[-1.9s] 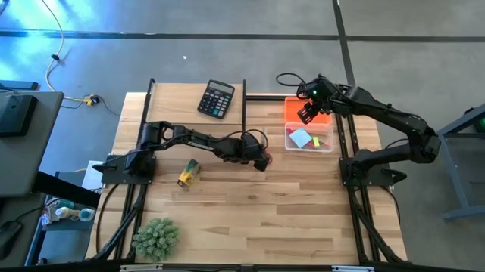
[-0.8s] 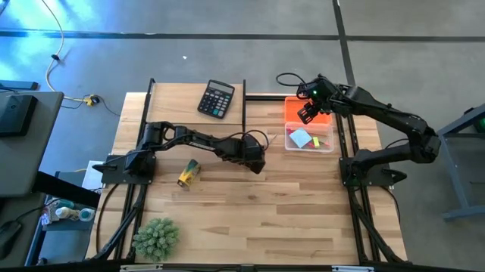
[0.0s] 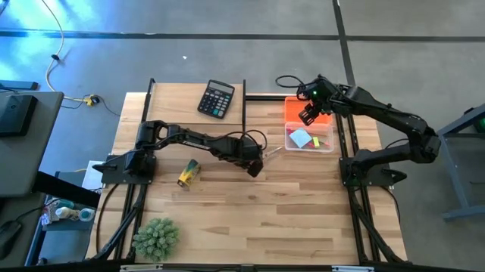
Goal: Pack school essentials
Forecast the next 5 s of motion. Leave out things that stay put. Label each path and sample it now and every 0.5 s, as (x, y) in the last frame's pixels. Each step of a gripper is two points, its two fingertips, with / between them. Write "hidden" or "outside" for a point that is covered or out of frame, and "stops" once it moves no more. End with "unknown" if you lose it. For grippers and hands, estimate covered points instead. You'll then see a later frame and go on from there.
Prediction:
red-handled scissors: (265, 155) (265, 154) (273, 138) (280, 122) (285, 112) (288, 109) (288, 112) (288, 115) (295, 119) (309, 120) (318, 123)
robot's left gripper: (246, 160)/(246, 160) (247, 158)/(247, 159) (253, 146)/(253, 146) (260, 126)/(260, 126) (267, 114)/(267, 114) (269, 109)/(269, 109) (273, 113)/(273, 113) (273, 113)/(273, 113) (273, 114)/(276, 118) (266, 128)/(270, 135) (262, 125)/(265, 132)
robot's right gripper: (308, 108)/(314, 102) (310, 109)/(316, 104) (308, 119)/(312, 115) (303, 124)/(307, 123) (302, 104)/(307, 105) (302, 106)/(306, 107) (302, 102)/(307, 103) (300, 106)/(301, 106) (303, 110)/(303, 110) (314, 111)/(314, 111) (324, 115)/(324, 115)

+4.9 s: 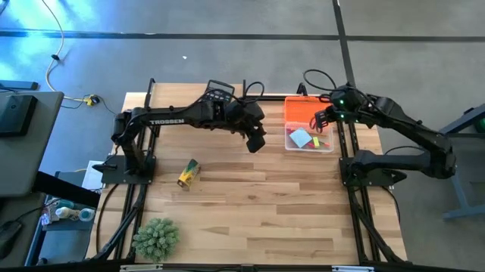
red-handled scissors: (321, 122) (309, 127) (307, 132) (305, 136) stops
robot's left gripper: (262, 126)/(265, 133) (260, 122)/(264, 129) (260, 122)/(263, 129) (260, 122)/(264, 129) (260, 122)/(264, 129) (261, 122)/(264, 129) (260, 122)/(264, 129) (252, 124)/(256, 130) (237, 132)/(241, 138) (215, 152)/(220, 158) (194, 161)/(200, 167)
robot's right gripper: (324, 112)/(324, 112) (319, 120)/(319, 120) (312, 127)/(312, 127) (312, 128)/(312, 128) (312, 128)/(314, 129) (319, 128)/(323, 129) (324, 120)/(328, 122) (317, 118)/(320, 118) (309, 123)/(312, 123) stops

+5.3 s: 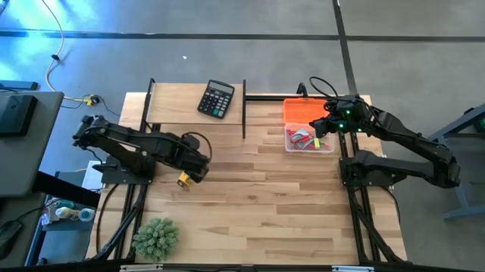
yellow and green crayon box: (189, 173) (189, 173) (189, 173) (189, 173) (190, 174) (207, 172) (233, 168) (246, 162) (250, 154) (254, 146) (254, 143)
robot's left gripper: (186, 160)/(192, 164) (178, 162)/(186, 169) (184, 167)/(193, 172) (183, 168)/(192, 173) (186, 173)/(192, 176) (195, 177)/(198, 178) (230, 176)/(232, 177) (249, 156)/(250, 157) (251, 149)/(252, 150) (252, 147)/(252, 149) (252, 143)/(252, 145)
robot's right gripper: (309, 124)/(312, 122) (309, 123)/(312, 122) (308, 124)/(311, 122) (308, 124)/(311, 122) (308, 124)/(311, 122) (308, 124)/(311, 122) (303, 131)/(305, 129) (298, 122)/(298, 119) (284, 126)/(283, 123) (270, 133)/(270, 129) (263, 142)/(263, 138)

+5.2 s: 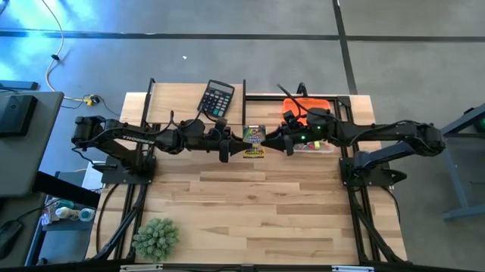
yellow and green crayon box: (254, 142) (254, 141) (254, 140) (256, 137) (260, 133) (264, 129) (271, 123) (293, 115) (314, 114) (324, 115) (325, 121)
robot's left gripper: (252, 143)/(252, 145) (252, 141)/(252, 143) (252, 141)/(252, 143) (251, 137)/(252, 144) (250, 136)/(250, 142) (248, 131)/(249, 137) stops
robot's right gripper: (261, 143)/(261, 139) (260, 139)/(260, 137) (260, 139)/(260, 138) (260, 137)/(260, 136) (260, 135)/(261, 134) (268, 130)/(269, 129) (276, 123)/(278, 122) (298, 115)/(300, 114) (316, 113)/(319, 113) (329, 116)/(333, 118) (330, 118)/(333, 120)

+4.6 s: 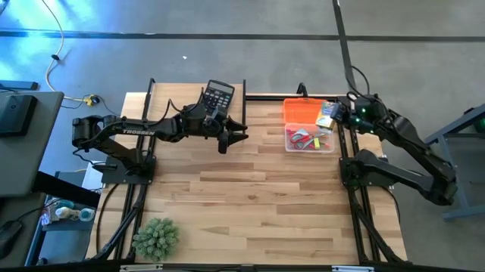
yellow and green crayon box: (327, 116) (325, 122) (318, 123) (318, 115) (317, 132) (315, 137) (315, 139) (310, 134) stops
robot's right gripper: (331, 115)/(334, 117) (329, 119)/(332, 121) (320, 122)/(324, 122) (319, 114)/(322, 112) (316, 129)/(317, 127) (313, 134)/(313, 132) (313, 138)/(314, 135) (310, 130)/(311, 125) (303, 133)/(305, 129) (300, 150)/(303, 146) (302, 142)/(305, 137)

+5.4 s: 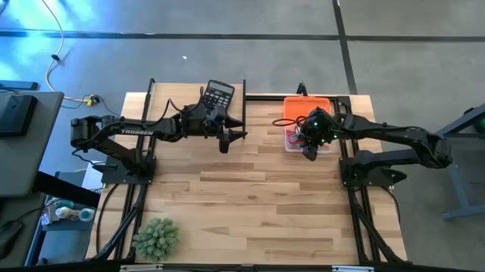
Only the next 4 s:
red-handled scissors: (305, 138) (305, 138) (305, 138) (303, 140) (297, 153) hidden hidden hidden (268, 207)
yellow and green crayon box: (308, 132) hidden hidden hidden hidden hidden hidden (271, 192) (273, 199)
clear pencil case with orange lid: (308, 125) (308, 125) (308, 125) (308, 128) (304, 139) (292, 152) (278, 165) (273, 183) (273, 190)
blue sticky note pad: (302, 138) hidden hidden hidden hidden hidden hidden hidden (264, 209)
robot's left gripper: (245, 125)/(247, 133) (245, 124)/(247, 132) (245, 124)/(247, 132) (243, 124)/(245, 132) (232, 120)/(235, 128) (230, 122)/(233, 130) stops
robot's right gripper: (300, 146)/(302, 141) (299, 151)/(300, 145) (299, 154)/(301, 148) (299, 155)/(300, 153) (290, 163)/(290, 163) (279, 180)/(279, 180) (264, 195)/(264, 195) (262, 216)/(262, 216) (264, 225)/(264, 222)

